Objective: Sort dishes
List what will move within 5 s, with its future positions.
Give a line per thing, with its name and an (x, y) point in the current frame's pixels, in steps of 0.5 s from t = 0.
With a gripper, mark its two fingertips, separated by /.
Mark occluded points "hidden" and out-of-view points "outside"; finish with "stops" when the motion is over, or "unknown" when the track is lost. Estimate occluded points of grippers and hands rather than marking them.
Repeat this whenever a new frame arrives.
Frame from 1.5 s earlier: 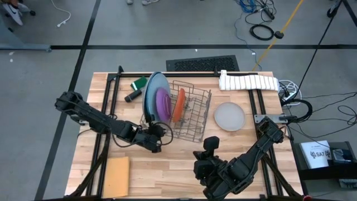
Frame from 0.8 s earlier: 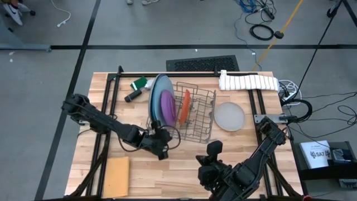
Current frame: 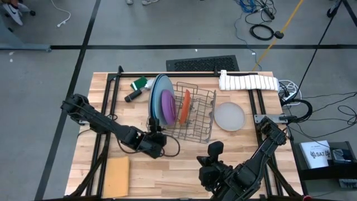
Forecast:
large gray plate: (158, 100) (154, 103) (150, 106) (151, 108) (150, 108) (150, 108) (150, 108) (150, 108) (150, 106) stops
large teal plate: (161, 100) (161, 103) (162, 105) (163, 108) (163, 108) (163, 108) (163, 108) (163, 108) (159, 106) (156, 106) (155, 106)
large light blue plate: (164, 100) (165, 103) (165, 105) (167, 108) (167, 108) (167, 108) (167, 108) (167, 108) (162, 106) (158, 106) (157, 106)
small purple plate: (168, 107) (169, 109) (170, 111) (171, 115) (171, 115) (171, 116) (171, 116) (171, 116) (168, 114) (164, 112) (163, 112)
robot's left gripper: (166, 130)/(166, 137) (166, 130)/(167, 132) (167, 136)/(167, 137) (166, 140)/(166, 140) (167, 138)/(167, 142) (168, 137)/(167, 145) (161, 123)/(162, 133) (174, 112)/(176, 121) (171, 104)/(174, 112) (163, 104)/(167, 112) (160, 105)/(164, 114)
robot's right gripper: (198, 156)/(198, 156) (197, 156)/(197, 156) (197, 156)/(197, 156) (197, 156)/(197, 156) (197, 156)/(197, 156) (197, 156)/(197, 156) (197, 149)/(197, 149) (193, 140)/(193, 140) stops

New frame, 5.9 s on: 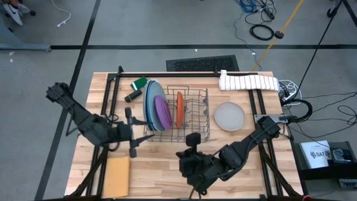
translucent white plate: (229, 117) (229, 117) (229, 117) (229, 117) (229, 117) (229, 117) (229, 117) (229, 116) (229, 116) (216, 108) (201, 125)
robot's left gripper: (154, 123)/(155, 134) (152, 125)/(153, 137) (152, 126)/(153, 137) (152, 126)/(153, 137) (153, 125)/(153, 136) (153, 124)/(153, 136) (153, 125)/(153, 136) (153, 125)/(153, 136) (153, 125)/(154, 136) (161, 127)/(162, 137) (174, 129)/(172, 139)
robot's right gripper: (177, 151)/(177, 151) (182, 158)/(182, 158) (171, 173)/(171, 173) (218, 130)/(218, 130) (227, 135)/(229, 131) (228, 136)/(230, 129) (227, 133)/(229, 126) (226, 131)/(226, 131) (227, 130)/(227, 130) (217, 127)/(217, 127) (209, 143)/(209, 143)

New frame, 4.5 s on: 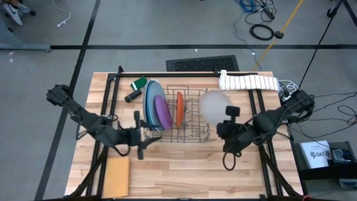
small orange plate: (180, 109) (180, 109) (180, 109) (180, 109) (180, 109) (180, 109) (180, 109) (177, 109) (174, 109) (171, 108) (170, 108)
translucent white plate: (216, 108) (201, 125) (196, 128) (192, 131) (192, 128) (198, 118) (203, 110) (195, 103) (189, 102) (189, 106) (189, 108)
robot's left gripper: (161, 127)/(162, 137) (174, 129)/(172, 139) (183, 129)/(180, 139) (183, 134)/(181, 138) (181, 136)/(181, 137) (187, 132)/(186, 132) (199, 117)/(199, 117) (196, 110)/(196, 110) (184, 107)/(185, 108) (190, 114)/(190, 114) (194, 113)/(194, 113)
robot's right gripper: (217, 127)/(217, 127) (209, 143)/(209, 143) (206, 147)/(206, 147) (204, 150)/(204, 150) (203, 152)/(202, 146) (214, 124)/(215, 111) (220, 122)/(220, 122) (224, 136)/(224, 136) stops

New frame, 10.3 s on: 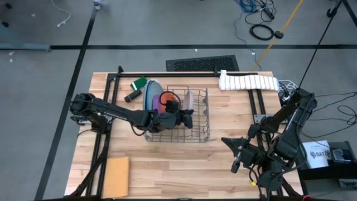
robot's left gripper: (193, 110)/(193, 110) (194, 110)/(194, 110) (195, 111)/(195, 111) (193, 111)/(193, 111) (190, 112)/(193, 114) (189, 109)/(194, 111) (188, 105)/(192, 107) (193, 112)/(197, 117) (193, 122)/(195, 128) (193, 118)/(196, 127) (194, 115)/(198, 125)

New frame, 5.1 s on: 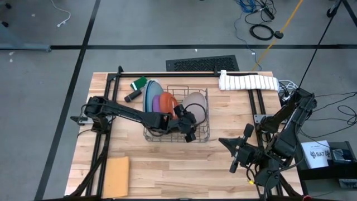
translucent white plate: (194, 108) (193, 107) (196, 103) (198, 104) (190, 106) (184, 107) stops
robot's left gripper: (194, 116)/(198, 125) (195, 116)/(196, 119) (199, 115)/(199, 115) (200, 116)/(200, 116) (188, 112)/(188, 112) (186, 114)/(186, 114) (185, 115)/(186, 115) (185, 114)/(186, 115) (185, 114)/(186, 116) (186, 117)/(186, 117) (186, 117)/(186, 118)
robot's right gripper: (219, 139)/(219, 139) (219, 139)/(219, 139) (219, 139)/(219, 139) (219, 140)/(219, 140) (219, 140)/(219, 140) (219, 140)/(219, 140) (219, 140)/(219, 140) (209, 135)/(209, 135) (203, 133)/(203, 133) (200, 132)/(200, 132) (200, 132)/(200, 132)

